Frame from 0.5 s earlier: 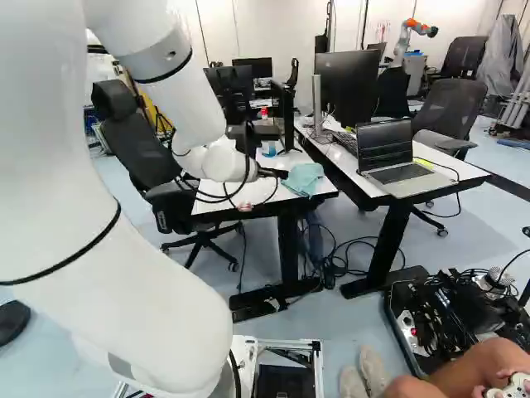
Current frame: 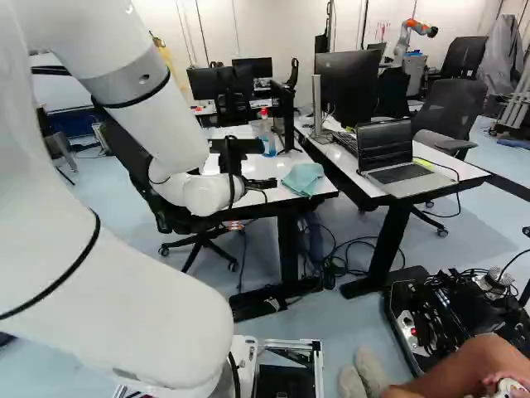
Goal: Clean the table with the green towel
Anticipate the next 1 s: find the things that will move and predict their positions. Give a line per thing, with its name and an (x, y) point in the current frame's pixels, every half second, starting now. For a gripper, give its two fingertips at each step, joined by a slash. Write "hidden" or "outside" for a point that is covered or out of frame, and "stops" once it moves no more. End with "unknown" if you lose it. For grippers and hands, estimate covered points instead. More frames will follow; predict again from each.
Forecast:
robot's right gripper: (240, 182)/(274, 183) (231, 187)/(267, 188) (227, 190)/(263, 191)

